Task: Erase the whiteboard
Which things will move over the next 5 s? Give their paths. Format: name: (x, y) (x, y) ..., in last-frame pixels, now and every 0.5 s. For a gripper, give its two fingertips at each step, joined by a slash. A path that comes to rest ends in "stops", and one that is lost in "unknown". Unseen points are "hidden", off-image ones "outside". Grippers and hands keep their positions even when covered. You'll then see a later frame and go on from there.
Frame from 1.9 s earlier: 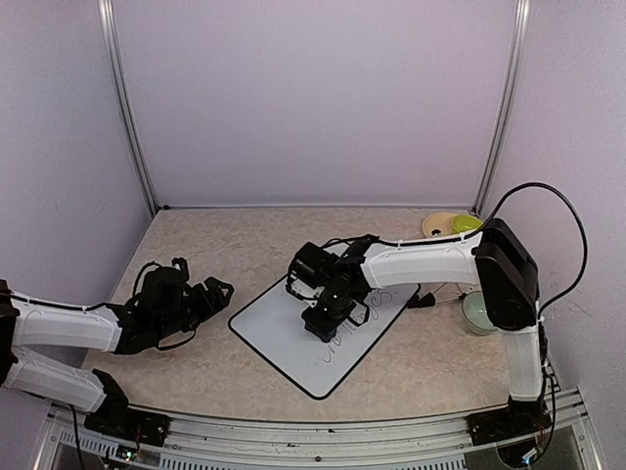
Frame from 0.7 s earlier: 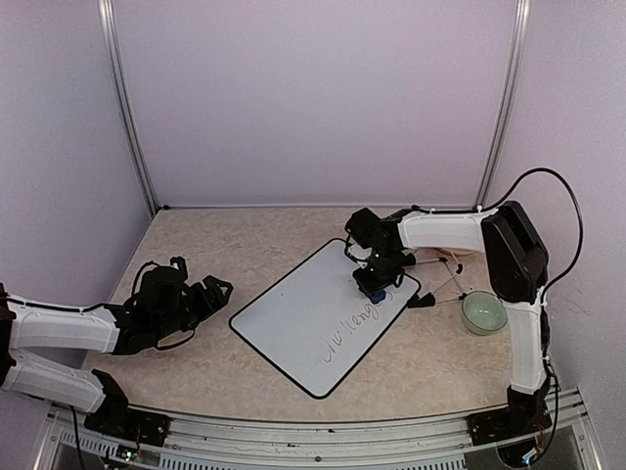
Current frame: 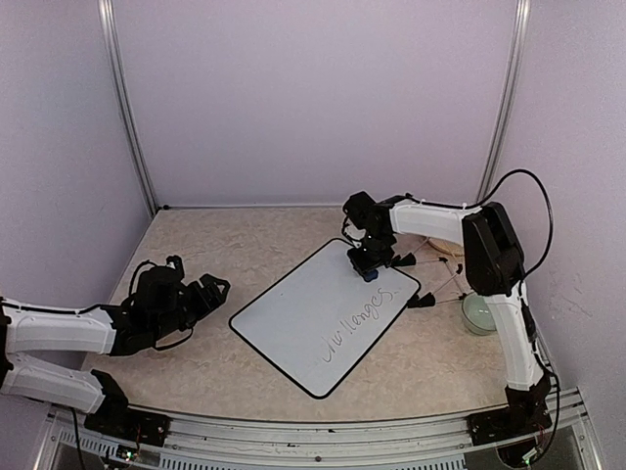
blue eraser: (369, 273) (377, 287) (380, 285) (384, 298) (367, 306) (373, 305) (360, 323) (331, 347) (336, 339) (363, 315) (368, 311)
black-edged whiteboard: (325, 311) (325, 311) (325, 311) (325, 311) (325, 311) (325, 311) (325, 311) (325, 311) (327, 309) (342, 294) (346, 289)
wire stand with black feet: (434, 279) (434, 279) (434, 279) (434, 279) (434, 279) (434, 279) (434, 279) (434, 279) (436, 278) (448, 273) (452, 271)
robot's right gripper: (363, 274)/(373, 269) (379, 285)/(388, 280) (361, 286)/(371, 280) (386, 297)/(396, 291) (345, 312)/(355, 304) (378, 298)/(388, 293) (343, 331)/(352, 323) (322, 346)/(330, 337) (326, 342)/(334, 334) (361, 307)/(371, 301) (358, 312)/(367, 305)

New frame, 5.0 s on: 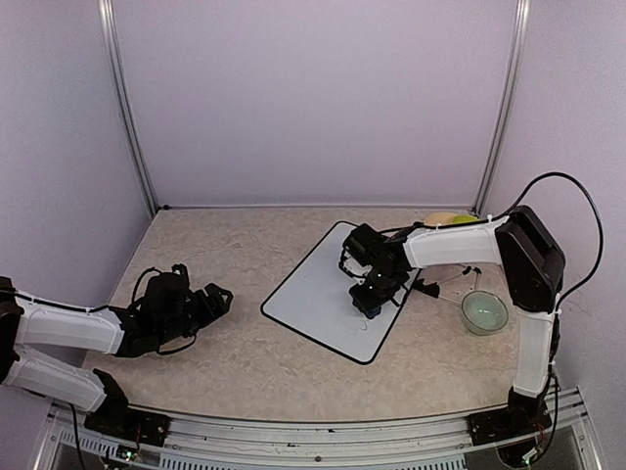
blue eraser: (370, 309) (343, 339) (358, 323) (370, 312) (376, 310) (382, 304) (386, 285) (396, 275) (386, 289) (375, 307) (368, 324)
robot's right gripper: (360, 310)/(369, 304) (333, 340)/(342, 332) (353, 317)/(363, 310) (355, 317)/(365, 310) (348, 330)/(357, 322) (372, 305)/(382, 298) (378, 282)/(389, 277) (391, 271)/(401, 267) (388, 283)/(398, 279) (360, 309)/(369, 302) (358, 319)/(367, 312)

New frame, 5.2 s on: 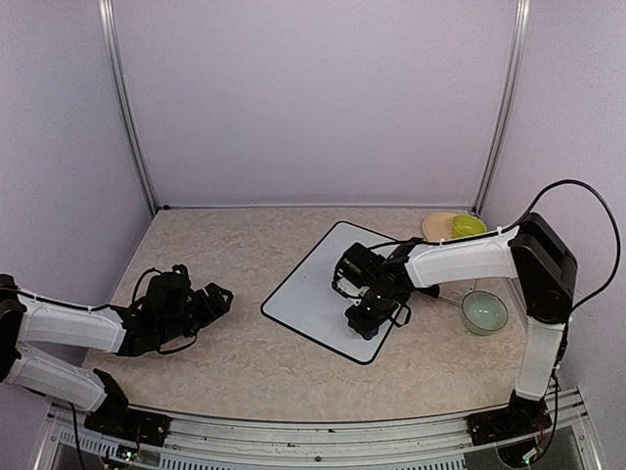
blue eraser: (366, 330) (338, 327) (287, 323) (331, 323) (356, 314) (346, 304) (305, 319) (221, 318) stops
robot's left gripper: (207, 311)/(230, 294) (207, 309)/(230, 292) (196, 302)/(218, 282) (195, 303)/(217, 284) (196, 306)/(219, 287) (195, 306)/(218, 286) (193, 300)/(216, 280) (197, 301)/(220, 281) (246, 279)/(273, 262) (266, 264)/(294, 249) (280, 269)/(307, 256)
robot's right gripper: (357, 329)/(366, 322) (333, 300)/(342, 293) (279, 326)/(288, 318) (326, 318)/(336, 310) (361, 330)/(371, 322) (344, 302)/(354, 295) (276, 309)/(289, 297) (259, 326)/(284, 302) (345, 303)/(379, 298) (372, 300)/(406, 310) (382, 295)/(414, 312)

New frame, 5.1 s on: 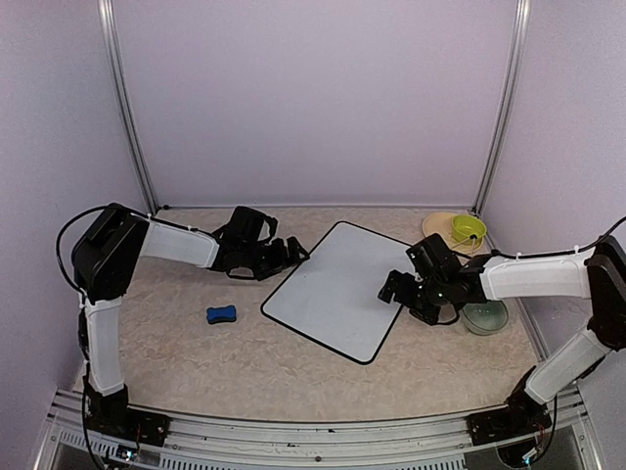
robot's left gripper: (280, 269)/(307, 257) (286, 271)/(313, 263) (294, 266)/(319, 264) (299, 267)/(323, 273) (299, 267)/(324, 271) (299, 267)/(324, 265) (299, 267)/(324, 264) (299, 267)/(324, 265) (299, 266)/(323, 265) (298, 266)/(323, 265) (291, 265)/(316, 263)
robot's right gripper: (380, 294)/(412, 312) (364, 293)/(394, 312) (374, 300)/(403, 321) (376, 299)/(404, 318) (373, 298)/(399, 313) (374, 296)/(398, 313) (374, 296)/(396, 311) (374, 298)/(394, 313) (374, 296)/(394, 310) (373, 295)/(393, 310) (369, 282)/(388, 297)

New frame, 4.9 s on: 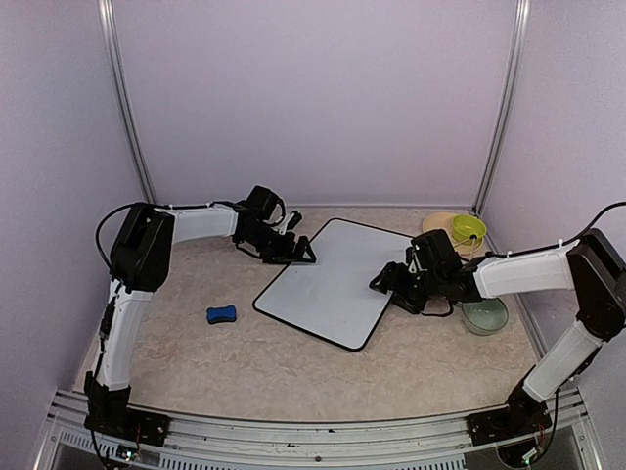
black-edged whiteboard: (339, 280) (338, 271) (341, 261) (351, 257) (365, 257) (368, 258) (374, 258) (377, 259) (384, 259) (396, 256) (409, 252)
robot's left gripper: (292, 265)/(316, 263) (289, 264)/(315, 262) (296, 265)/(321, 262) (304, 270)/(330, 262) (342, 269)/(363, 262) (335, 281)/(355, 272) (329, 297)/(349, 287) (329, 306)/(349, 298) (334, 308)/(352, 301) stops
robot's right gripper: (369, 283)/(389, 299) (368, 274)/(387, 290) (372, 238)/(390, 255) (381, 226)/(397, 242) (368, 233)/(382, 250) (373, 238)/(389, 254) (382, 240)/(395, 253) (386, 238)/(401, 250) (385, 225)/(399, 238) (390, 218)/(405, 228) (404, 186)/(421, 196)

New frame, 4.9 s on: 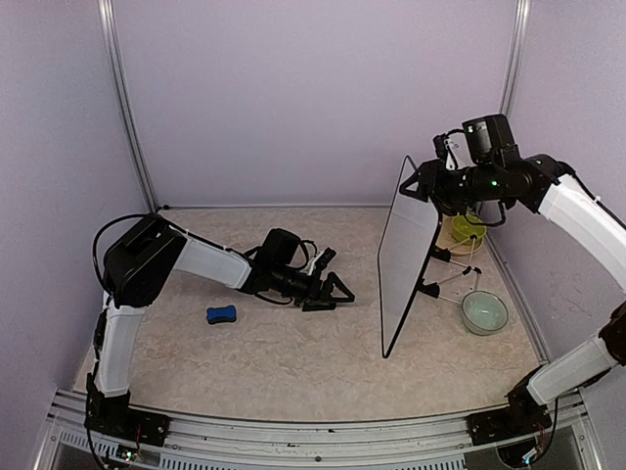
black-edged whiteboard: (406, 254) (433, 242) (452, 229) (468, 221) (476, 223) (484, 224) (493, 225) (473, 225) (458, 241) (454, 250) (452, 253)
robot's left gripper: (334, 308)/(352, 301) (334, 308)/(352, 301) (341, 295)/(362, 292) (365, 248)/(384, 268) (412, 270)/(424, 304) (427, 266)/(442, 297) (430, 267)/(445, 294) (376, 270)/(396, 295) (356, 276)/(379, 300) stops
robot's right gripper: (403, 188)/(419, 198) (434, 174)/(451, 183) (455, 162)/(474, 171) (478, 150)/(497, 160) (504, 146)/(523, 157) (509, 152)/(527, 163) (506, 155)/(525, 165) (479, 165)/(498, 172) (461, 189)/(480, 194) (458, 201)/(475, 206) (459, 203)/(474, 210)

